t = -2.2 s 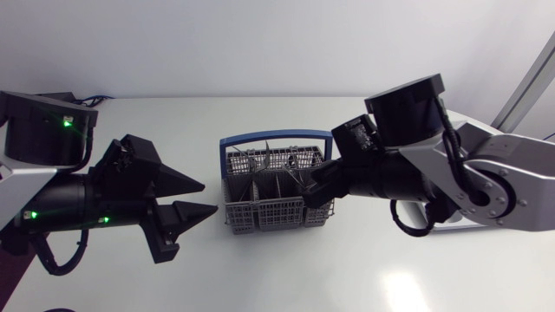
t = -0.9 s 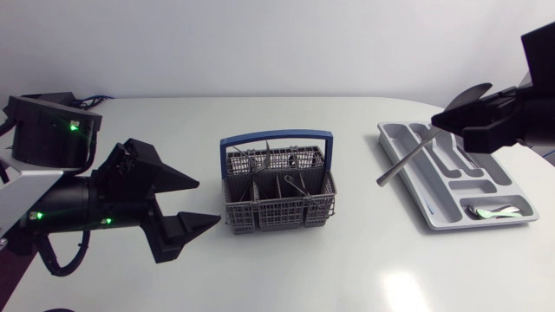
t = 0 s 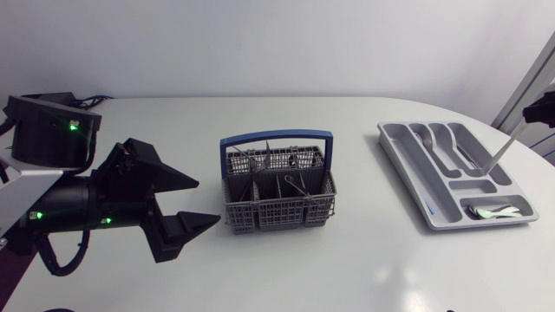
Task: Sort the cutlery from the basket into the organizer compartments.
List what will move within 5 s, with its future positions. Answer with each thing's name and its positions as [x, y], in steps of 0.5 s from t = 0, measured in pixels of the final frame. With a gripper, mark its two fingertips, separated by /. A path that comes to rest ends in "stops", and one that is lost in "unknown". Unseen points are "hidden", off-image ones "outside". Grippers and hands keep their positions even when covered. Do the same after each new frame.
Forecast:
silver table knife: [518, 131] [519, 135] [520, 139] [511, 142] [496, 145] [478, 152] [470, 156] [469, 156] [469, 156] hidden hidden
robot's right gripper: [522, 115]/[522, 115] [534, 120]/[534, 120] [528, 124]/[528, 124] [501, 134]/[501, 134] [491, 131]/[491, 131] [474, 137]/[474, 137] [470, 137]/[483, 136] [462, 122]/[483, 118] [410, 149]/[434, 136] [371, 193]/[388, 169] [325, 218]/[343, 191]

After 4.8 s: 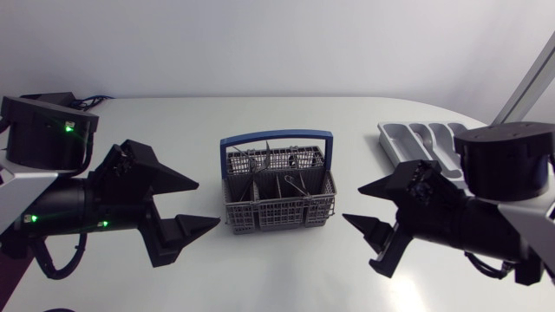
silver table knife: [298, 188] [298, 188] [298, 188] [302, 185] [318, 169] [334, 153] [373, 138] [444, 122] [507, 114] [511, 126] [508, 136]
robot's right gripper: [343, 218]/[360, 192] [307, 217]/[325, 192] [298, 207]/[312, 192] [297, 192]/[307, 182] [304, 180]/[305, 179] [317, 161]/[317, 161] [361, 121]/[361, 121] [450, 94]/[450, 94] [505, 105]/[505, 105] [513, 121]/[513, 121] [509, 132]/[509, 132]

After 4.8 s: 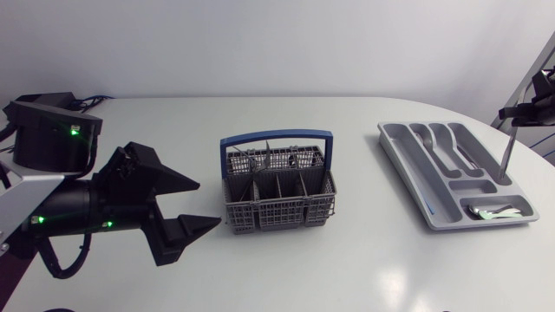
silver table knife: [513, 133] [499, 140] [485, 146] [474, 152] [467, 155] [467, 155] hidden hidden [467, 155] stops
robot's left gripper: [200, 192]/[221, 231] [200, 193]/[221, 231] [200, 193]/[221, 231] [199, 195]/[220, 234] [201, 198]/[222, 237] [208, 195]/[229, 236] [209, 188]/[230, 228] [200, 181]/[223, 218] [187, 170]/[211, 203] stops
robot's right gripper: [512, 126]/[512, 126] [495, 137]/[495, 137] [480, 142]/[480, 142] [467, 144]/[472, 144] [469, 139]/[484, 138] [436, 140]/[454, 136] [381, 159]/[399, 147] [323, 174]/[341, 157] [267, 195]/[285, 176] [248, 191]/[265, 172] [239, 172]/[255, 154]

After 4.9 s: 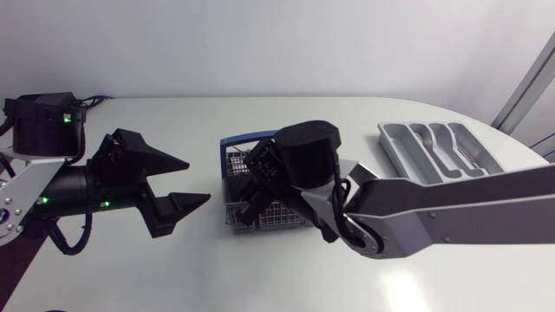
silver fork: [253, 171] [254, 173] [255, 174] [259, 173] [276, 159] [317, 131] [400, 101] [456, 96] [482, 117] [492, 129] [487, 135]
robot's left gripper: [190, 172]/[211, 206] [191, 176]/[211, 210] [191, 176]/[212, 210] [195, 178]/[215, 213] [196, 178]/[216, 214] [199, 180]/[219, 216] [200, 181]/[220, 219] [199, 180]/[220, 218] [200, 181]/[220, 219] [201, 180]/[221, 219] [199, 176]/[219, 216]
robot's right gripper: [242, 174]/[258, 156] [237, 162]/[246, 153] [245, 158]/[245, 157] [257, 166]/[257, 166] [275, 135]/[275, 135] [328, 99]/[328, 99] [419, 67]/[419, 67] [478, 65]/[478, 65] [500, 88]/[500, 88] [501, 108]/[501, 108] [495, 107]/[495, 107]

